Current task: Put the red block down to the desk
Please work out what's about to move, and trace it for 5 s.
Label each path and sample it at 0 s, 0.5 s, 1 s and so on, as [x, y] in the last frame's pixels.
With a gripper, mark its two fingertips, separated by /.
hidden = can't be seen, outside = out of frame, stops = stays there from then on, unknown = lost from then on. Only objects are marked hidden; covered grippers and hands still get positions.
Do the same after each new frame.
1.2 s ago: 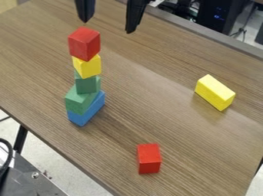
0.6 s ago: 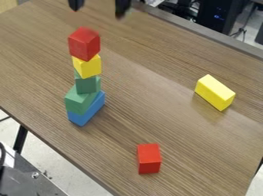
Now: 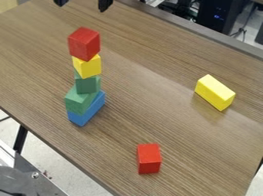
red cube: [84, 44] [84, 44] [84, 44] [85, 42] [91, 32] [96, 22] [102, 13] [141, 78] [167, 124] [170, 132] [172, 135]
robot gripper: [60, 6]/[101, 12] [62, 19]/[103, 23] [59, 29]/[99, 34] [57, 35]/[95, 41] [65, 26]/[99, 33] [72, 18]/[104, 25] [80, 9]/[108, 17] [121, 74]/[146, 84] [150, 119]/[172, 132] [153, 128]/[175, 141] [156, 130]/[177, 144]

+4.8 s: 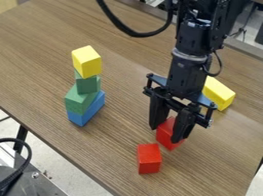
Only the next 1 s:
red cube: [171, 133] [176, 138] [185, 149]
robot gripper: [154, 129]/[175, 143] [160, 132]/[181, 147] [171, 136]/[197, 154]

